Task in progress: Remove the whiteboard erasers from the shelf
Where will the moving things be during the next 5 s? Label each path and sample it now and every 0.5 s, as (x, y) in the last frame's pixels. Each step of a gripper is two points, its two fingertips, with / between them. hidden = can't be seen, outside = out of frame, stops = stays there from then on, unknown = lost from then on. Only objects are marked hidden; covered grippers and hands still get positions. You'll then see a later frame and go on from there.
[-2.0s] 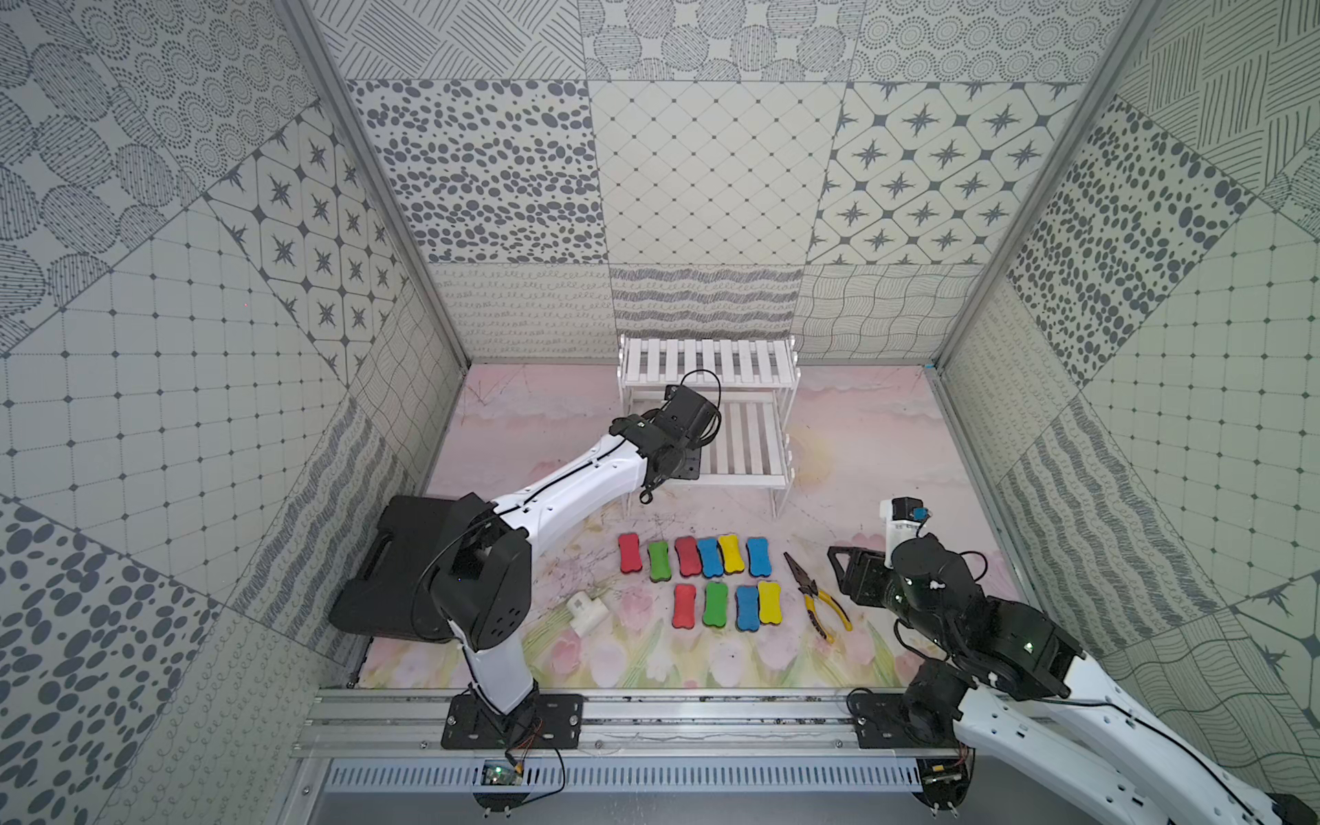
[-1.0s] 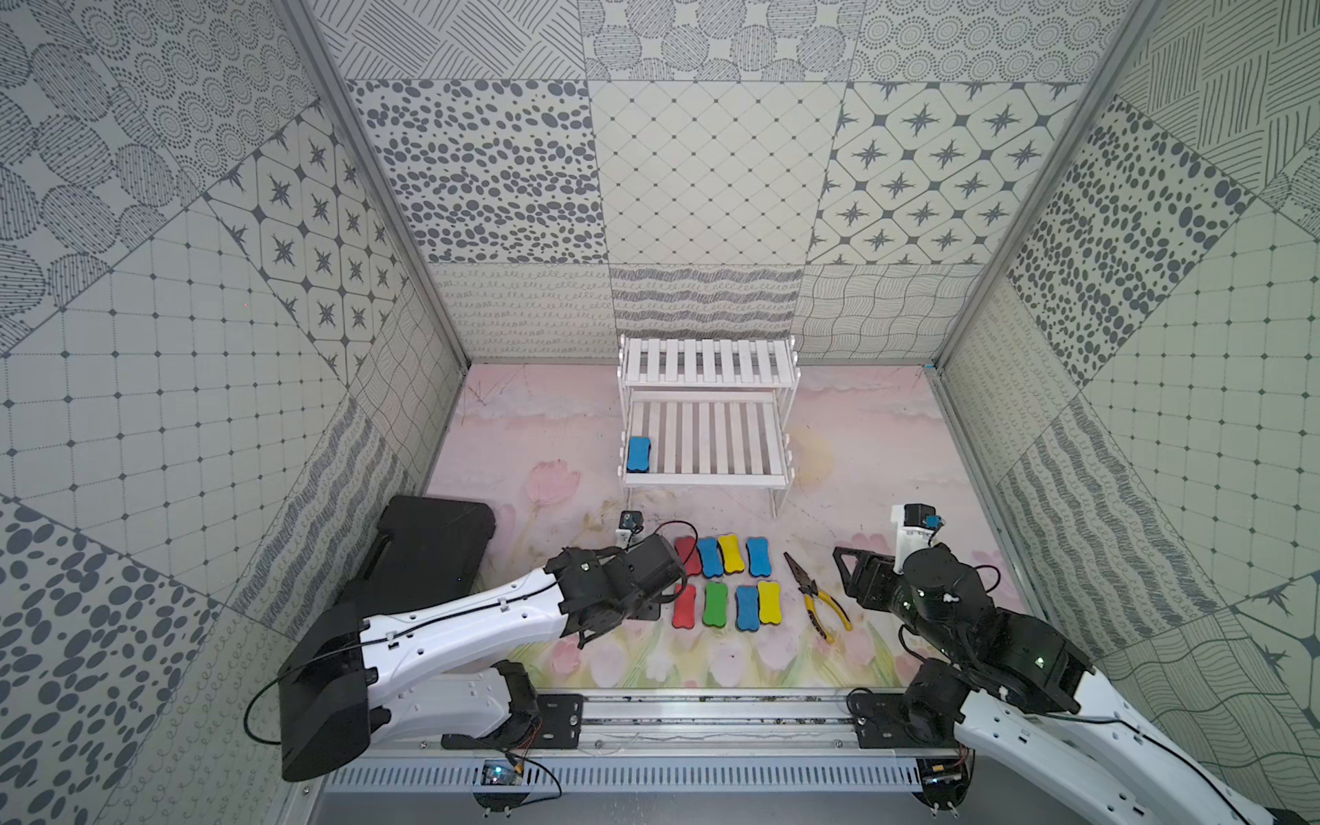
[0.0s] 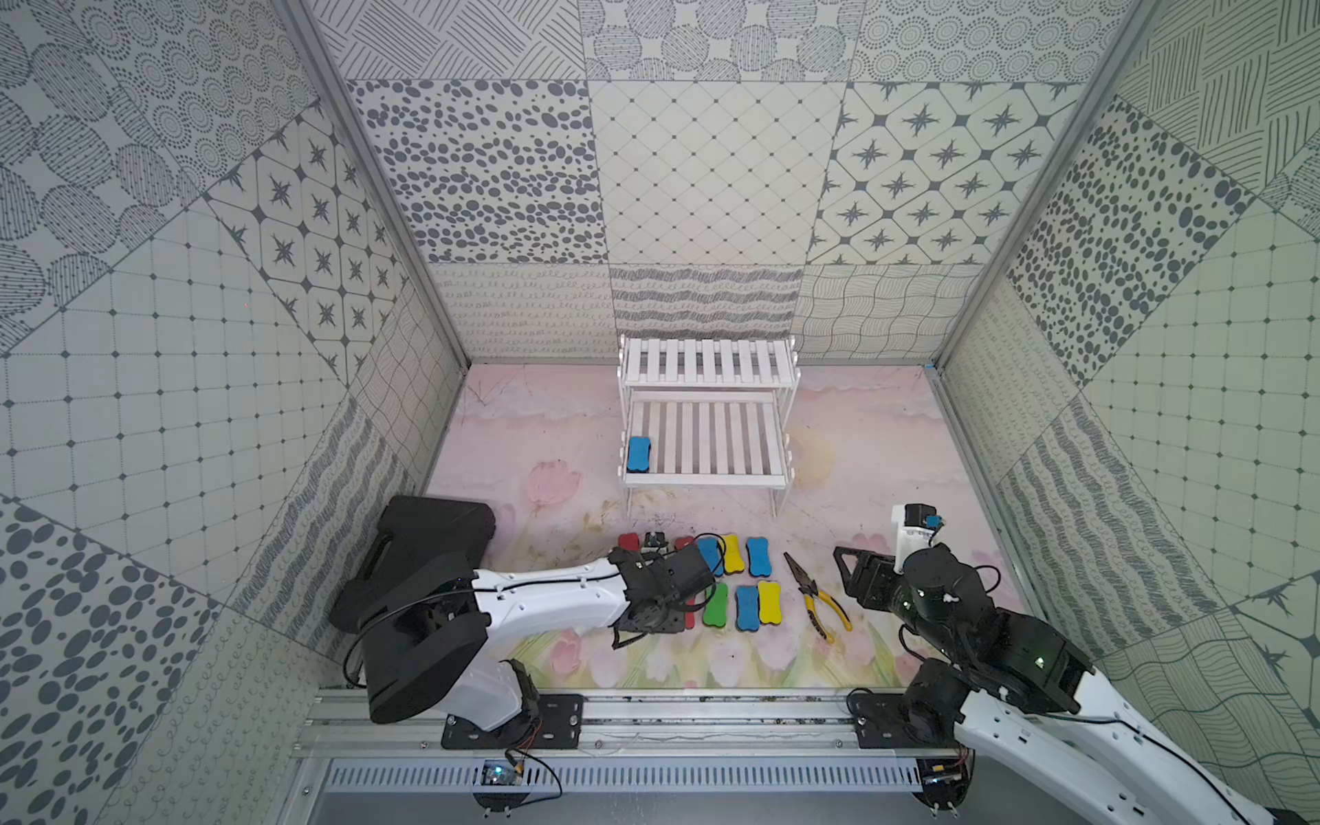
robot's left gripper: (649, 614)/(669, 615) (648, 611)/(676, 611) (646, 591)/(681, 589) (646, 491)/(683, 488) (637, 453)/(674, 453) (636, 457)/(671, 459) (640, 459)/(671, 461) (643, 445)/(679, 448) (637, 454)/(669, 457) (642, 455)/(661, 457) (624, 496)/(645, 497)

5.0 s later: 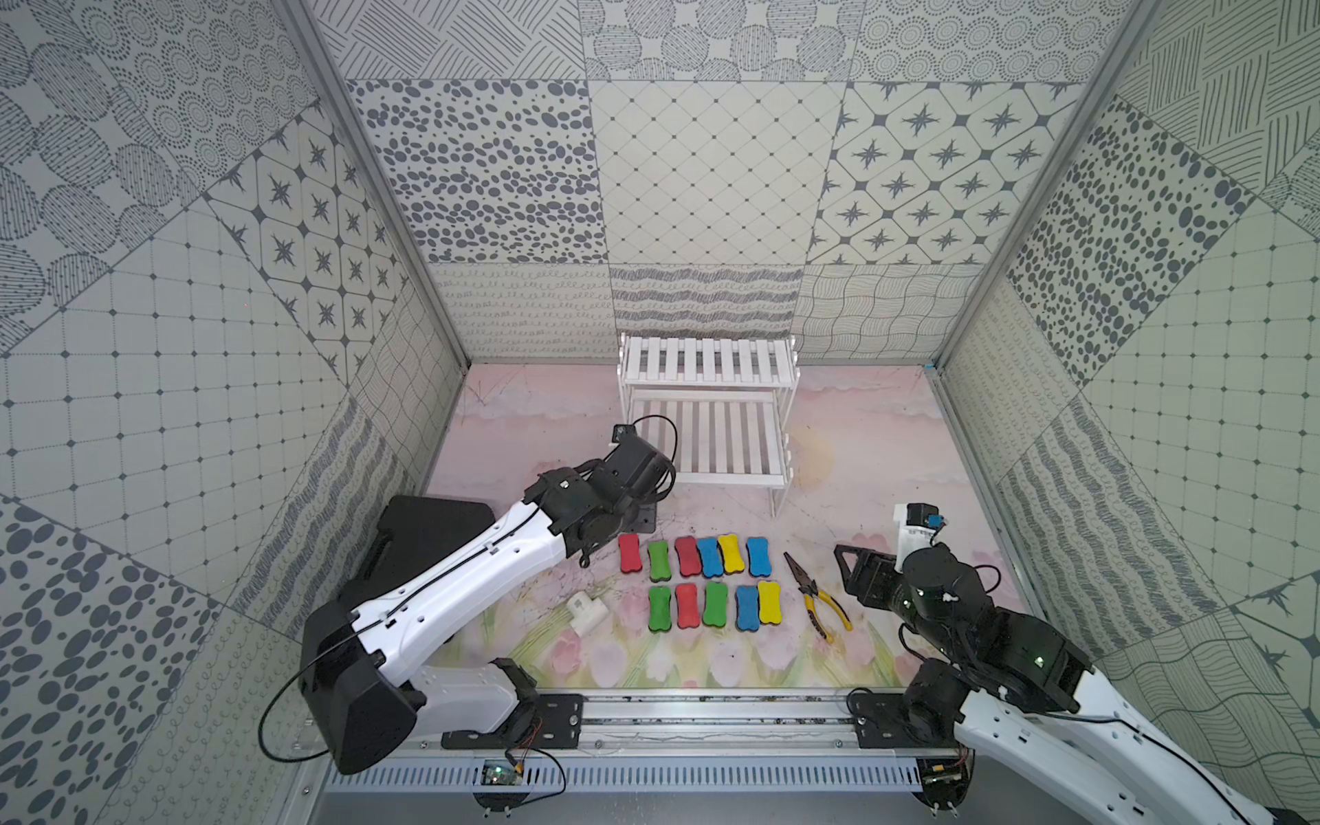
robot's left gripper: (621, 504)/(642, 505) (607, 612)/(626, 614) (614, 618)/(636, 618) (615, 615)/(647, 614) (594, 575)/(652, 566) (543, 515)/(602, 506) (520, 495)/(573, 489) (531, 487)/(579, 484) stops
robot's right gripper: (836, 549)/(868, 556) (838, 549)/(869, 556) (839, 548)/(870, 555) (839, 549)/(870, 556) (836, 547)/(875, 556) (835, 545)/(881, 556) (837, 543)/(884, 555) (839, 541)/(887, 553) (827, 526)/(880, 537) (858, 468)/(916, 482) (868, 480)/(921, 488)

